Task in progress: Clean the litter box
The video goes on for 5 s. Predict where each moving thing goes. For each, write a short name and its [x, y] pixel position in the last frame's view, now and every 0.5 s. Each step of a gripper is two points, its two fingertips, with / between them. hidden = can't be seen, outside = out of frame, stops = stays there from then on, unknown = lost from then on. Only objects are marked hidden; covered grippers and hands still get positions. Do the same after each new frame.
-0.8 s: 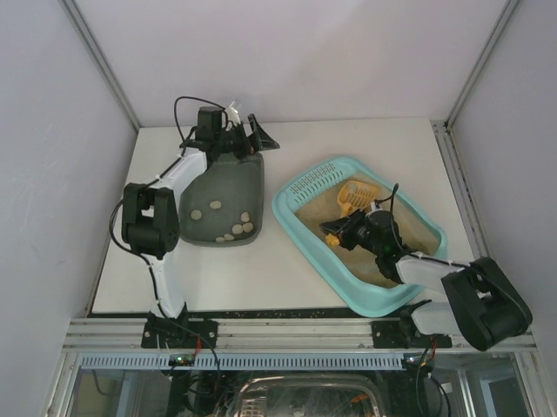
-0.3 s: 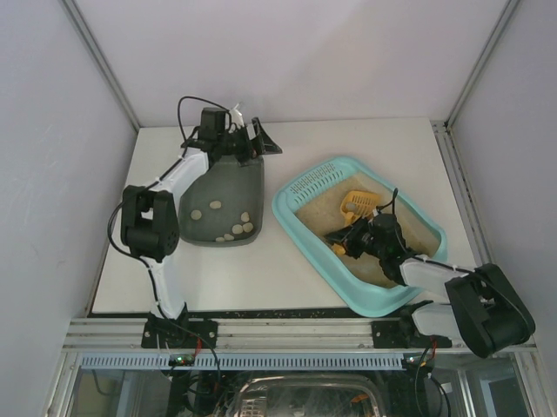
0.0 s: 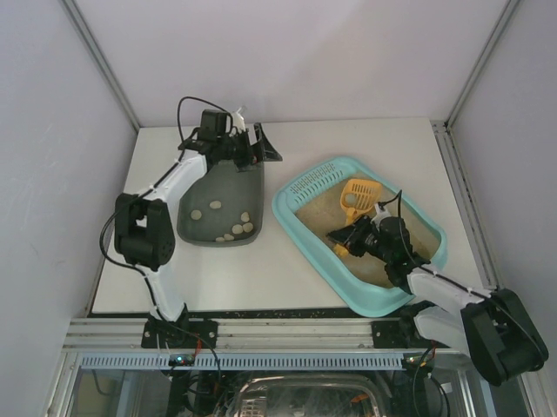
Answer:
orange litter scoop: [356, 208] [357, 198] [358, 189] [337, 180] [283, 170] [248, 187] [246, 200] [241, 214] [238, 216] [251, 184] [303, 180]
grey-green litter clump: [351, 199] [350, 191] [349, 185] [326, 178] [272, 173] [238, 188] hidden hidden hidden [247, 235] [246, 236]
robot's left gripper: [262, 167]/[281, 158] [255, 169]/[276, 162] [247, 170]/[270, 164] [233, 166]/[256, 156] [171, 168]/[189, 144] [172, 172]/[186, 146] [194, 143]/[198, 122] [199, 132]/[195, 111] [201, 128]/[193, 108] [200, 138]/[195, 116] [179, 155]/[185, 131]
robot's right gripper: [328, 234]/[329, 236] [330, 243]/[332, 243] [343, 228]/[346, 228] [329, 220]/[332, 220] [274, 211]/[277, 211] [265, 229]/[268, 228] [270, 230]/[272, 227] [270, 230]/[272, 227] [273, 229]/[274, 226] [271, 215]/[274, 213] [308, 216]/[310, 215]

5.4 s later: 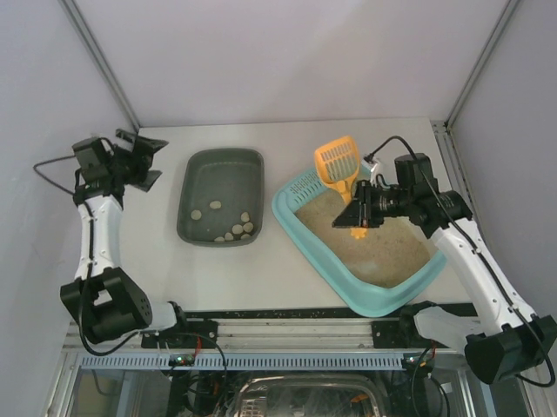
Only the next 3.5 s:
orange litter scoop: [343, 177] [378, 210] [375, 226] [354, 224] [343, 213] [346, 215] [349, 225] [351, 226]
robot's left gripper: [160, 170]/[166, 143] [147, 202]/[148, 172] [139, 198]/[147, 168] [137, 184]/[156, 159] [139, 182]/[158, 160] [149, 159]/[171, 138] [159, 155]/[180, 135] unknown
robot's right gripper: [335, 223]/[337, 223] [374, 255]/[377, 255] [367, 267]/[370, 268] [354, 264]/[357, 264] [341, 250]/[344, 250] [346, 249]/[349, 249] [343, 235]/[371, 236] unknown

